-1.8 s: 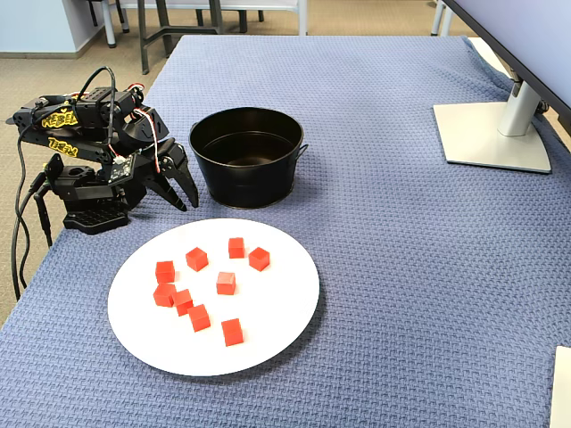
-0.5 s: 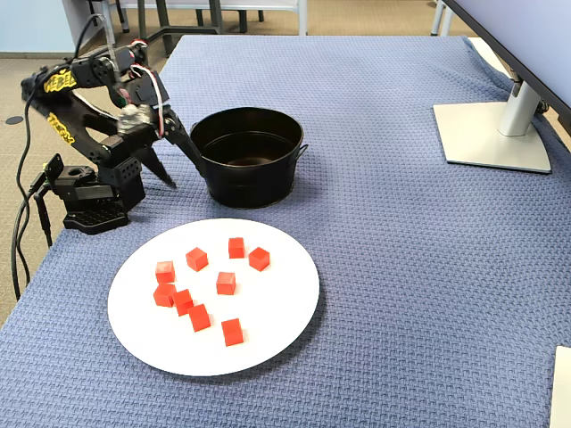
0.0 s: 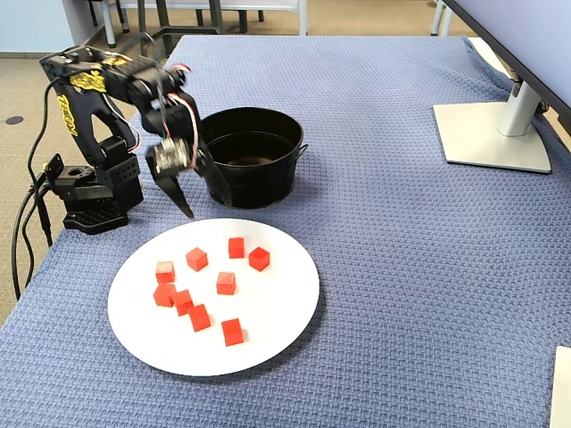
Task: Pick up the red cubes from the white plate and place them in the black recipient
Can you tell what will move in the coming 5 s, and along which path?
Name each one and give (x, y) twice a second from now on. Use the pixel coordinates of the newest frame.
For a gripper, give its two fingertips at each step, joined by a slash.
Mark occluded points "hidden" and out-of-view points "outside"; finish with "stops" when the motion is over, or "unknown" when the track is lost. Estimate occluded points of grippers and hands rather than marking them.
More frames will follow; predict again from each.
red cube: (236, 248) (236, 248) (236, 248) (238, 248) (237, 248) (228, 206) (228, 111) (239, 157) stops
gripper: (194, 219)/(217, 213) (216, 234)/(237, 233) (226, 243)/(244, 241) (232, 251)/(246, 249) (232, 253)/(236, 253) (224, 214)/(227, 214) (224, 117)/(227, 115) (228, 143)/(266, 122) (189, 229)/(207, 222) (184, 251)/(206, 237) (184, 263)/(209, 247)

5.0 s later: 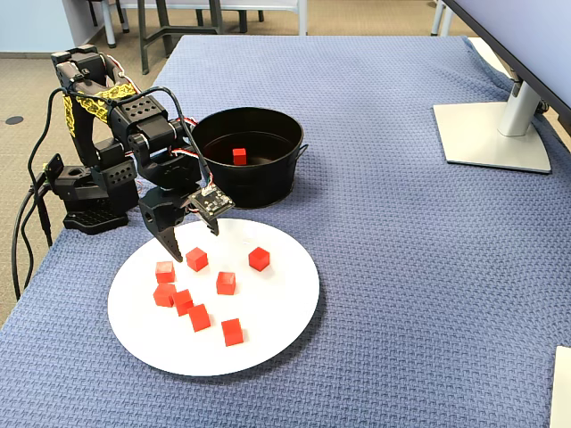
red cube: (197, 259) (203, 246) (208, 232) (219, 213) (238, 187) (253, 166) stops
gripper: (184, 263)/(209, 247) (191, 268)/(215, 253) (200, 269)/(204, 267) (200, 197)/(204, 196) (226, 132)/(237, 125) (211, 168)/(241, 152) (177, 255)/(214, 252) (162, 246)/(194, 246) (139, 266)/(172, 259) (145, 280)/(175, 271) (156, 279)/(181, 273)

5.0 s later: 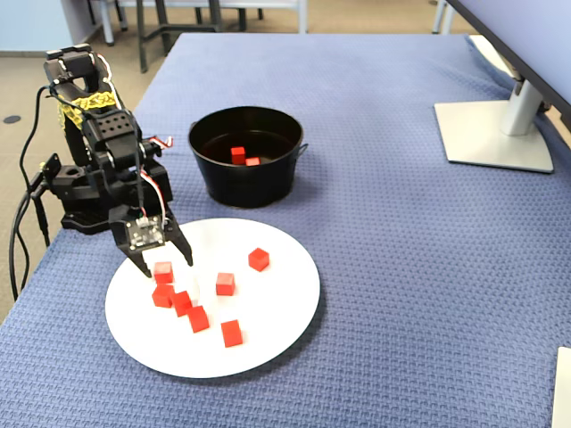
red cube: (253, 166) (253, 166) (253, 166) (257, 165) (271, 163) stops
red cube: (165, 272) (161, 273) (200, 199) (232, 140) hidden hidden hidden hidden hidden hidden hidden
gripper: (156, 279)/(181, 273) (157, 279)/(161, 278) (177, 204)/(181, 203) (234, 131)/(237, 130) (224, 154)/(257, 136) (181, 251)/(207, 241) (162, 276)/(196, 268) (157, 280)/(184, 280) (155, 289)/(180, 290) (155, 295)/(174, 296) (156, 296)/(169, 297)

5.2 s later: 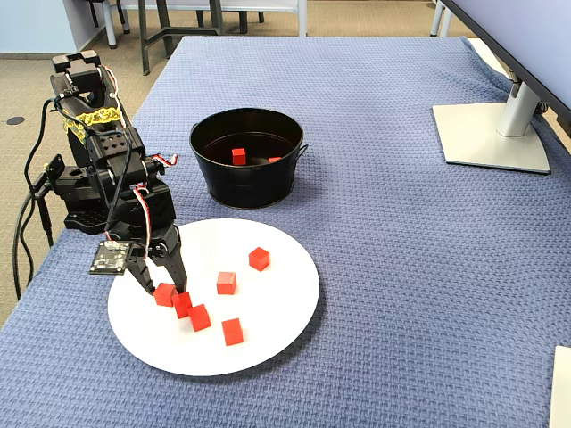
red cube: (165, 295) (165, 275) (186, 229) (224, 187) (254, 161) stops
gripper: (156, 298)/(170, 298) (156, 296)/(159, 296) (181, 203)/(184, 202) (228, 124)/(231, 122) (232, 141)/(260, 122) (231, 227)/(259, 209) (234, 253)/(258, 238) (254, 256)/(272, 242) (257, 251)/(272, 236) (254, 256)/(270, 242) (253, 268)/(269, 253)

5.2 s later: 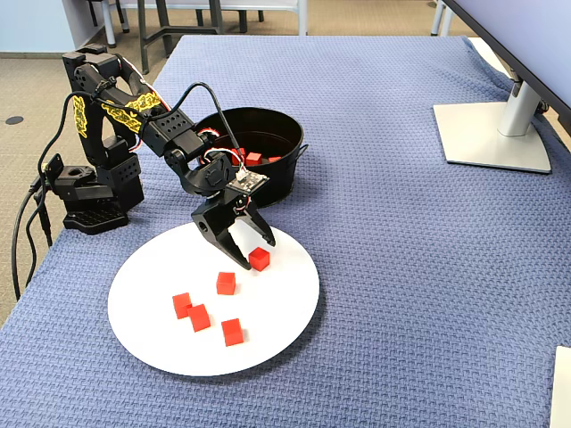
red cube: (259, 259) (256, 261) (240, 214) (236, 152) (248, 112) hidden hidden hidden hidden hidden hidden
gripper: (254, 270)/(270, 256) (255, 271)/(258, 268) (244, 242)/(247, 240) (222, 129)/(225, 126) (242, 114)/(260, 101) (223, 181)/(256, 160) (197, 256)/(229, 244) (201, 284)/(225, 287) (226, 277)/(252, 274) (225, 281)/(252, 278) (220, 289)/(245, 287)

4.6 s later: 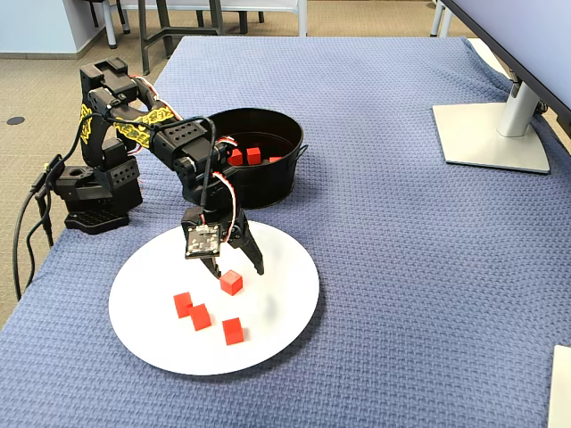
red cube: (231, 283) (231, 283) (227, 283) (224, 283) (231, 244) (238, 205) (244, 166) stops
gripper: (224, 282)/(250, 280) (219, 289)/(244, 287) (218, 291)/(229, 290) (218, 292)/(225, 291) (216, 256)/(219, 256) (224, 133)/(227, 131) (229, 120)/(259, 97) (190, 238)/(234, 224) (165, 279)/(206, 269) (157, 309)/(195, 300) (160, 318)/(189, 311)

